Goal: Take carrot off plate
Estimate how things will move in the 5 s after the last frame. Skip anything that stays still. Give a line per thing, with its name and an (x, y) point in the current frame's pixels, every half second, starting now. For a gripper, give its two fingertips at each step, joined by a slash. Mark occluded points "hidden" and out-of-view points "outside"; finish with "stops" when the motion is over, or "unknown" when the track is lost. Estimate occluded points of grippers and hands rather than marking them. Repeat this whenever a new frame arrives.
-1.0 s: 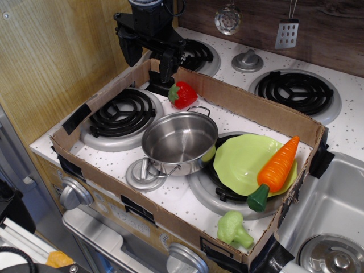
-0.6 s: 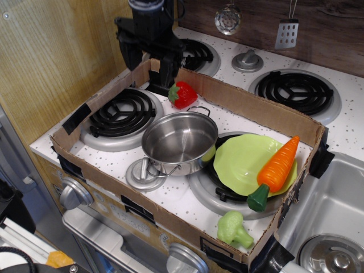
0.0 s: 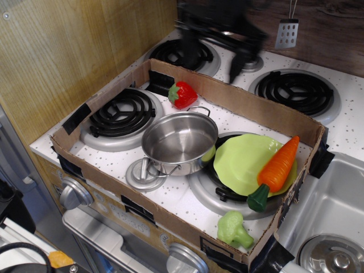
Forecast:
orange toy carrot with green stem: (275, 172) (275, 172) (275, 172) (275, 172) (270, 170) (266, 172) (270, 147) (235, 106) (176, 77) (149, 88) (116, 98)
black two-finger gripper: (191, 67)/(232, 82) (239, 94)/(291, 109) (242, 138)/(295, 154) (239, 154)/(291, 170) (236, 167)/(287, 181) (244, 178)/(282, 188) (250, 156)/(287, 163) (215, 116)/(251, 121) (156, 85)/(190, 91) (134, 94)/(163, 101) (103, 104)/(130, 110)

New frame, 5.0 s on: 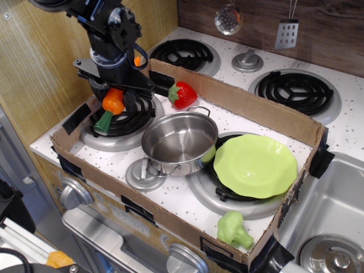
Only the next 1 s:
orange toy carrot with green stem: (116, 98) (117, 102) (120, 105)
black two-finger gripper: (103, 104)/(130, 110) (104, 103)/(132, 113) (106, 99)/(140, 114)

